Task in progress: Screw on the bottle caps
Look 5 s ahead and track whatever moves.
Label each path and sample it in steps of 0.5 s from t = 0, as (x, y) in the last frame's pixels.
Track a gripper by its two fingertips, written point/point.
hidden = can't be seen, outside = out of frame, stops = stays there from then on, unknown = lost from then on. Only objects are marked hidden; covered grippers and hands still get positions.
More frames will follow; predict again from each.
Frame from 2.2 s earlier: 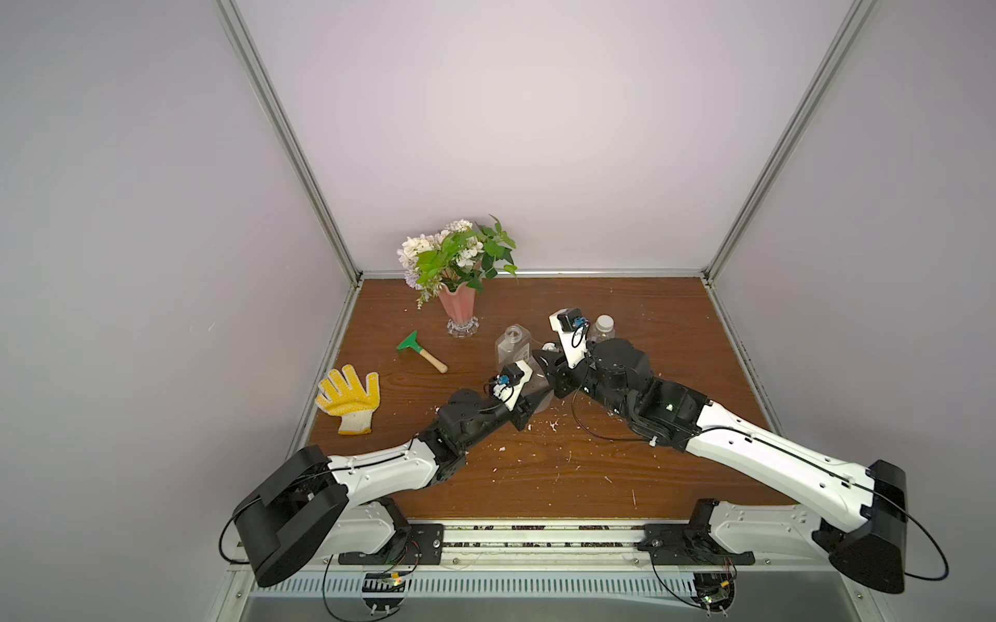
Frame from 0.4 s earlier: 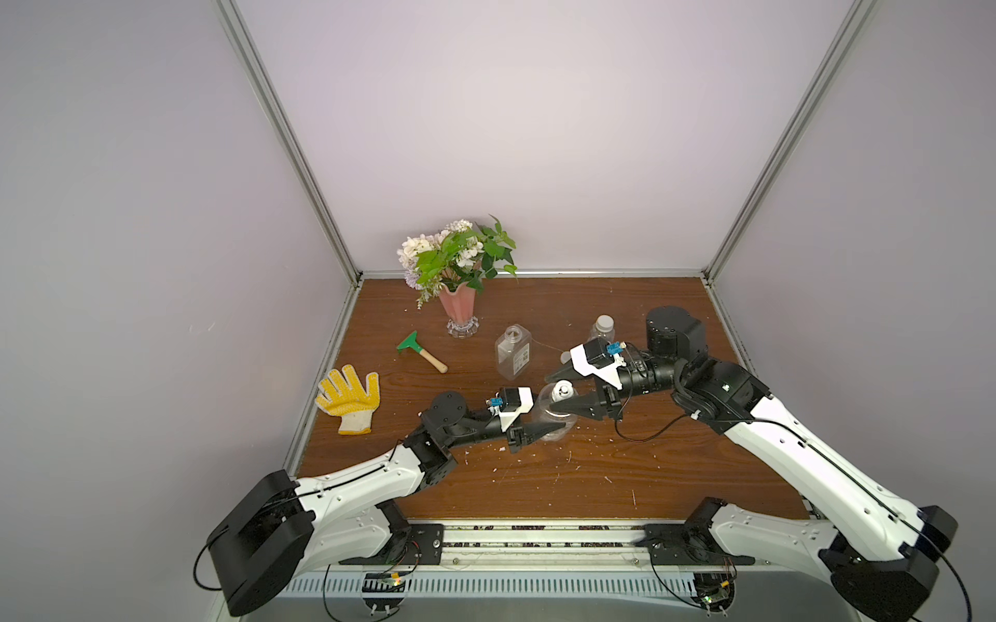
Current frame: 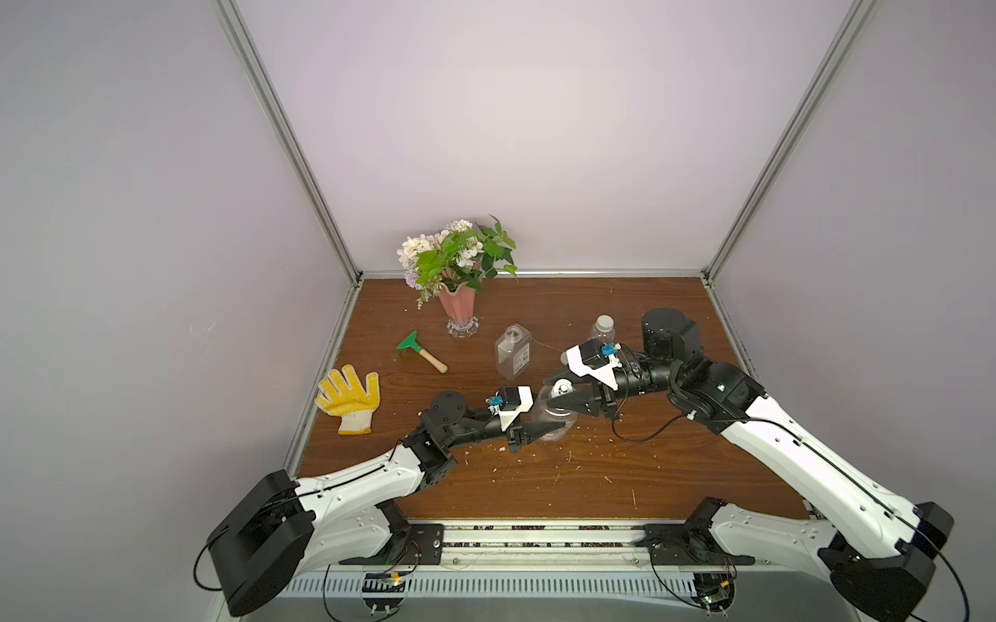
round clear bottle: (554, 409) (554, 401) (546, 384) (543, 381) (547, 383) (564, 399) (565, 403) (561, 396) (559, 393) (556, 390) (552, 386)
white nozzle cap: (562, 387) (562, 376) (556, 355) (554, 351) (557, 356) (573, 376) (575, 379) (571, 369) (569, 363) (566, 359) (561, 354)
robot's left gripper: (558, 400)/(562, 420) (557, 391)/(563, 409) (544, 374)/(554, 389) (539, 373)/(550, 386) (543, 372)/(554, 386) (564, 392)/(570, 410) (566, 396)/(571, 415) (561, 390)/(568, 407) (553, 379)/(564, 399) (552, 381)/(562, 396) (546, 376)/(559, 392)
robot's right gripper: (548, 403)/(544, 385) (544, 388)/(545, 370) (538, 356)/(547, 346) (538, 351)/(549, 344) (555, 375)/(580, 346) (561, 396)/(572, 348) (559, 391)/(562, 369) (556, 382)/(560, 367) (555, 364)/(562, 353) (552, 360)/(561, 351) (545, 353)/(556, 346)

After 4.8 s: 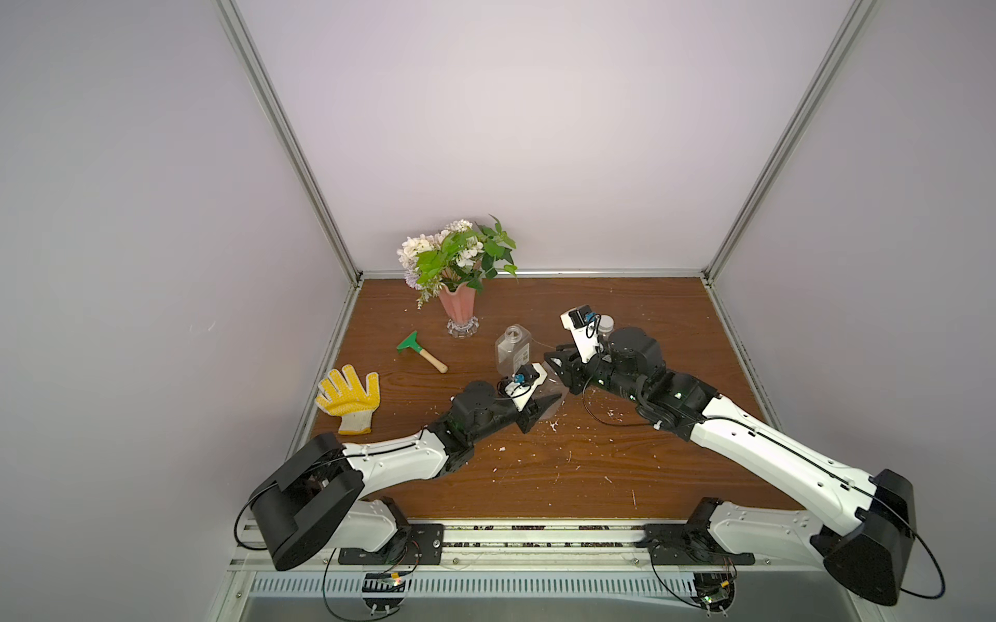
round clear bottle: (551, 387) (559, 378) (563, 347) (553, 321) stops
white nozzle cap: (560, 356) (569, 346) (569, 319) (553, 296) (550, 299) (550, 300) (550, 300) (551, 300) hidden hidden (552, 299)
robot's left gripper: (548, 379)/(558, 393) (543, 365)/(563, 390) (513, 359)/(543, 387) (493, 365)/(528, 392) (492, 367)/(527, 393) (492, 368)/(527, 394) (492, 368)/(527, 394) (492, 368)/(527, 393) (451, 370)/(488, 381) (446, 370)/(482, 379) (472, 362)/(504, 375)
robot's right gripper: (546, 354)/(556, 348) (559, 348)/(570, 342) (559, 310)/(570, 304) (542, 294)/(553, 289) (539, 298)/(549, 294) (541, 299)/(551, 294) (541, 305)/(556, 298) (538, 303)/(561, 292) (541, 288)/(569, 272) (502, 348)/(525, 321) (521, 339)/(547, 313)

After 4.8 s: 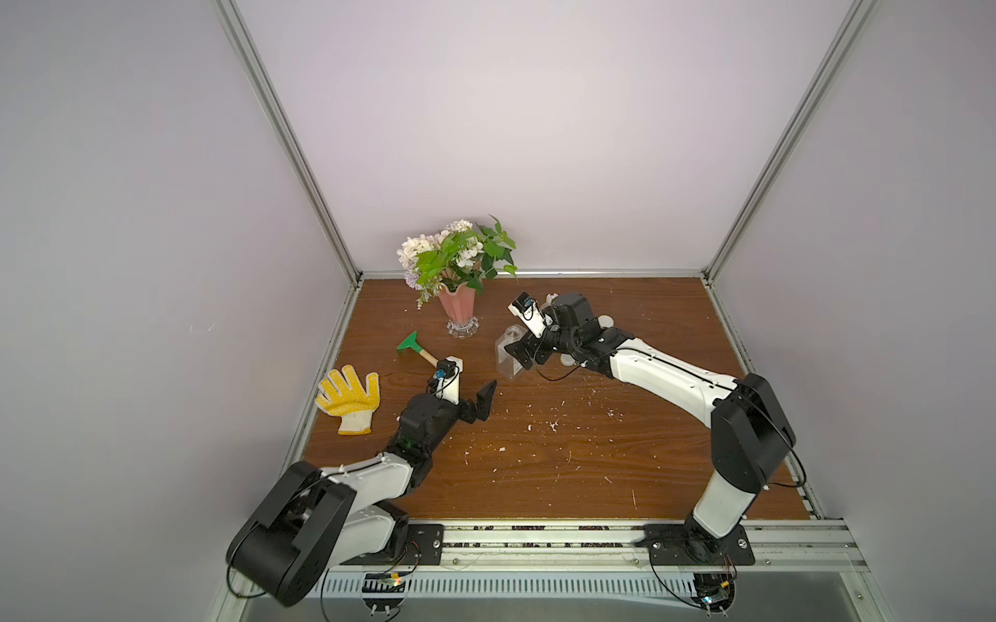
square clear bottle: (514, 350) (514, 350) (514, 350) (515, 350) (512, 356) (506, 362) (500, 364) stops
robot's left gripper: (460, 370)/(494, 382) (482, 358)/(512, 371) (495, 350)/(524, 362) (510, 345)/(531, 355) (514, 352)/(529, 360) (499, 361)/(514, 371) (489, 356)/(505, 368) stops
robot's right gripper: (505, 347)/(528, 320) (550, 350)/(579, 326) (564, 355)/(595, 332) (565, 360)/(596, 337) (570, 365)/(599, 348) (562, 379)/(582, 371) (555, 374)/(574, 370) (556, 367)/(576, 366) (553, 359)/(573, 359) (553, 355)/(575, 355) (558, 351)/(574, 351)

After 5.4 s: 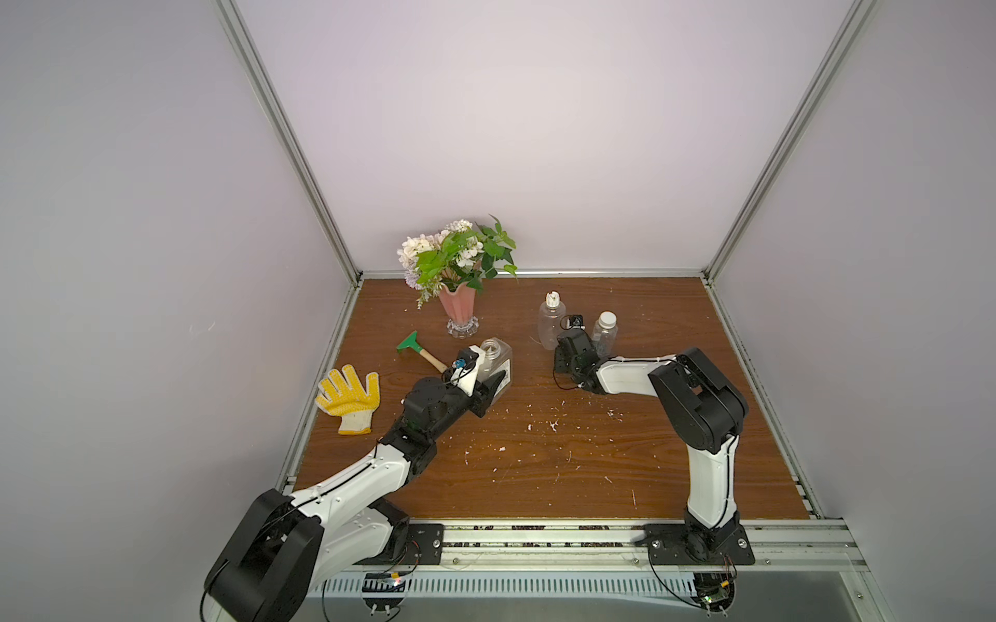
square clear bottle: (493, 367) (498, 370) (537, 392) (561, 407) (561, 407) (559, 411) (558, 416) (557, 426) stops
flat grey cap: hidden hidden hidden (583, 369) (573, 380) (570, 386) (569, 393) (564, 405) stops
robot's left gripper: (489, 362)/(504, 373) (494, 366)/(508, 378) (537, 398)/(548, 415) (564, 396)/(573, 415) (566, 396)/(575, 415) (565, 398)/(574, 417) (564, 407)/(572, 427) (561, 415)/(567, 436) stops
robot's right gripper: (559, 353)/(572, 353) (561, 381)/(575, 379) (576, 371)/(589, 362) (573, 375)/(582, 361) (562, 386)/(571, 371) (560, 392)/(568, 377) (558, 402)/(564, 386) (555, 415)/(558, 396) stops

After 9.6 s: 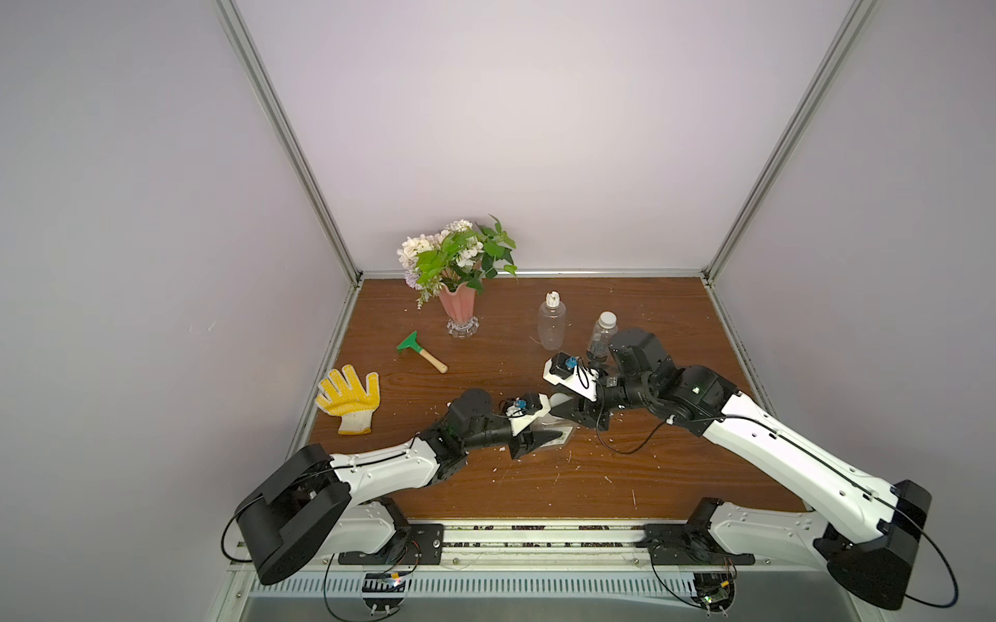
robot's right gripper: (549, 412)/(552, 394) (550, 415)/(553, 395) (553, 417)/(556, 396) (553, 418)/(555, 397) (553, 421)/(555, 399) (552, 427)/(556, 394) (559, 415)/(571, 372) (563, 393)/(580, 356) (558, 396)/(575, 361) stops

